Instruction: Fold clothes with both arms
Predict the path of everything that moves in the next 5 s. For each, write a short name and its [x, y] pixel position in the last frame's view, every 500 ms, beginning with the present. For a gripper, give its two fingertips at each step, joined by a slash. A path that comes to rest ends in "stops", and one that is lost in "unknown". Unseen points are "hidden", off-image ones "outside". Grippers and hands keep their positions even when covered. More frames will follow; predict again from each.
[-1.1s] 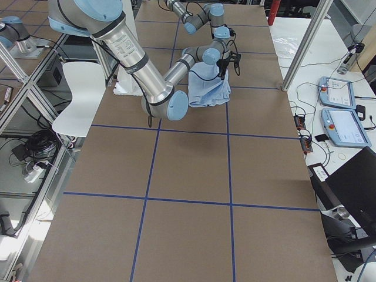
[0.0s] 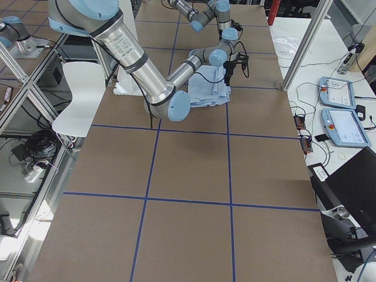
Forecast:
robot's left gripper: [224, 52]/[230, 56] [224, 34]/[227, 39] [222, 7]/[221, 14] outside outside outside outside stops
robot's right gripper: [231, 76]/[228, 86] [239, 91]/[238, 103] [237, 125]/[242, 139] [221, 160]/[228, 177] [219, 168]/[225, 187] [215, 163]/[216, 183] [210, 161]/[208, 180] [207, 163]/[205, 183] [203, 170]/[200, 190] [203, 173]/[201, 194] [202, 174]/[201, 195]

